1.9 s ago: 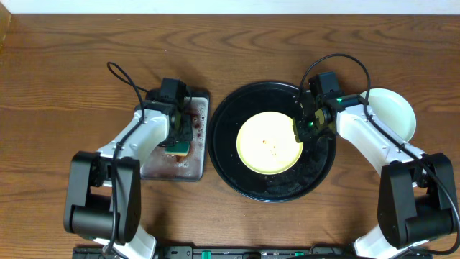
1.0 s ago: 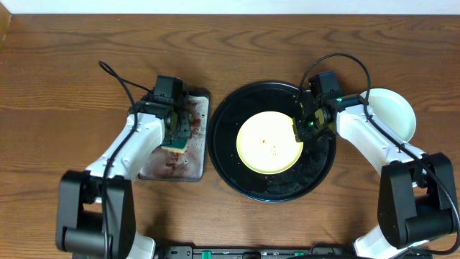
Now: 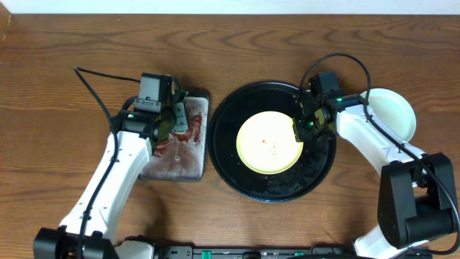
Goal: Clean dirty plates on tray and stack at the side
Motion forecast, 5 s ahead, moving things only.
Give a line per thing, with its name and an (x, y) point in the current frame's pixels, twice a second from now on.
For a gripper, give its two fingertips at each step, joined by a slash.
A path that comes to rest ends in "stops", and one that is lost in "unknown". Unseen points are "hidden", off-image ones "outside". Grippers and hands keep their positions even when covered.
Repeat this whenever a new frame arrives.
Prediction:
green and yellow sponge: (163, 125) (167, 97) (164, 110) (166, 113) (204, 127) (259, 128) (259, 141) (252, 145) (254, 143) (243, 130) (246, 135)
yellow plate: (270, 142) (270, 142) (270, 142) (269, 143) (266, 147) (261, 151) stops
robot's left gripper: (180, 108)/(182, 108) (171, 96)/(172, 96) (165, 112)/(166, 112) (166, 112)/(167, 112) (205, 127)/(206, 127) (261, 129)/(262, 129) (273, 153)/(275, 153) (259, 135)/(260, 135) (262, 148)/(263, 148) (252, 133)/(254, 133) (264, 153)/(265, 153)
robot's right gripper: (299, 133)/(299, 133) (300, 133)/(300, 133) (300, 132)/(300, 132) (299, 133)/(299, 133) (296, 141)/(296, 141) (290, 147)/(290, 147) stops

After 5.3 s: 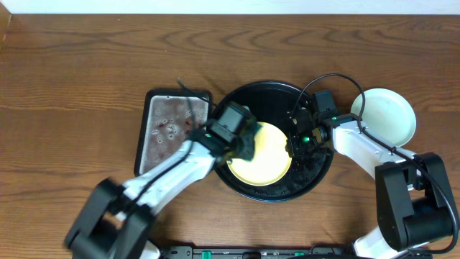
green and yellow sponge: (247, 138) (217, 136) (188, 134) stops
yellow plate: (259, 153) (263, 151) (267, 150) (283, 121) (277, 106) (267, 99) (277, 95) (350, 101) (373, 109) (384, 117) (384, 117)
robot's left gripper: (255, 143)/(256, 143) (202, 119)/(204, 119) (183, 131)/(196, 129) (179, 133)/(200, 131) (179, 134)/(200, 131) (179, 134)/(200, 132) (179, 134)/(200, 132) (179, 135)/(199, 132) (178, 135)/(200, 132) (161, 135)/(186, 128) (145, 143)/(174, 137)
robot's right gripper: (288, 149)/(288, 149) (287, 148)/(287, 148) (296, 142)/(296, 142) (326, 104)/(326, 104) (301, 101)/(301, 101) (295, 98)/(295, 98) (306, 95)/(306, 95) (382, 112)/(382, 112) (398, 125)/(403, 132) (351, 114)/(370, 124) (334, 119)/(354, 121)

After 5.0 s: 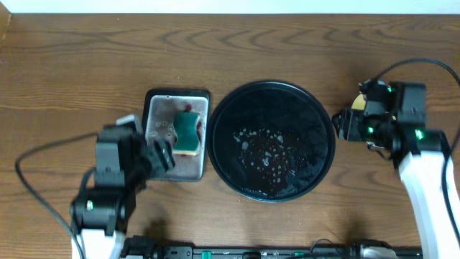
robot's left gripper: (145, 143)/(174, 137) (143, 163)/(174, 155) (143, 163)/(174, 155) (143, 164)/(174, 155) (143, 164)/(174, 155) (143, 164)/(174, 155) (143, 164)/(174, 155) (137, 147)/(168, 141) (133, 138)/(168, 140) (136, 142)/(171, 145) (136, 142)/(171, 145)
robot's right gripper: (334, 119)/(354, 121) (337, 134)/(375, 134) (337, 137)/(374, 137) (332, 136)/(374, 123) (324, 151)/(365, 138) (321, 156)/(359, 143) stops

